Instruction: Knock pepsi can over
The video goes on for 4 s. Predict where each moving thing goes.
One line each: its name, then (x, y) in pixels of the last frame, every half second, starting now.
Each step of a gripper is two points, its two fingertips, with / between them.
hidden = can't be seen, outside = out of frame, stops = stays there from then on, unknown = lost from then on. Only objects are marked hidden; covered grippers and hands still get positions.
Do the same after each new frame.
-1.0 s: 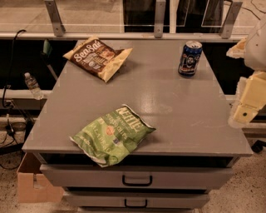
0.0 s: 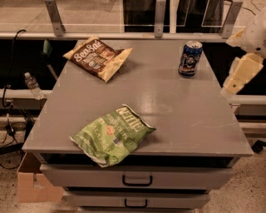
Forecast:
blue Pepsi can: (190, 59) (190, 59) (190, 59) (190, 59) (179, 63) (164, 68) (154, 70) (150, 70) (150, 71)
robot gripper: (225, 95)/(227, 42) (209, 80)/(217, 41) (199, 74)/(213, 43) (193, 74)/(207, 47) (184, 75)/(192, 48) (173, 76)/(174, 48) (169, 75)/(165, 45) (175, 69)/(171, 38) (197, 59)/(196, 27)

